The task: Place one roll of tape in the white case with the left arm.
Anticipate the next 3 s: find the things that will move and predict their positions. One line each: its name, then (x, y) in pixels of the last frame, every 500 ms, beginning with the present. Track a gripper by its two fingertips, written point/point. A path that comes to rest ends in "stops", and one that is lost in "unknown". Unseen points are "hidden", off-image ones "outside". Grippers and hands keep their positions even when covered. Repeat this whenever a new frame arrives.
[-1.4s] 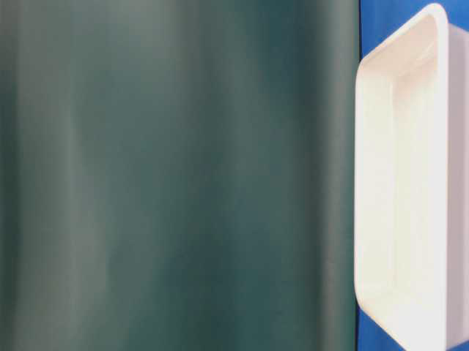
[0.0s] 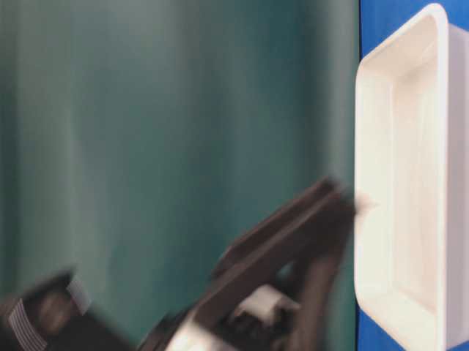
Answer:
red tape roll: hidden hidden hidden hidden (370, 189) (415, 198) (432, 195)
black robot gripper: (361, 203)/(332, 181) outside outside outside (397, 187)/(382, 183) (429, 195)/(412, 192) (377, 196)/(364, 193)

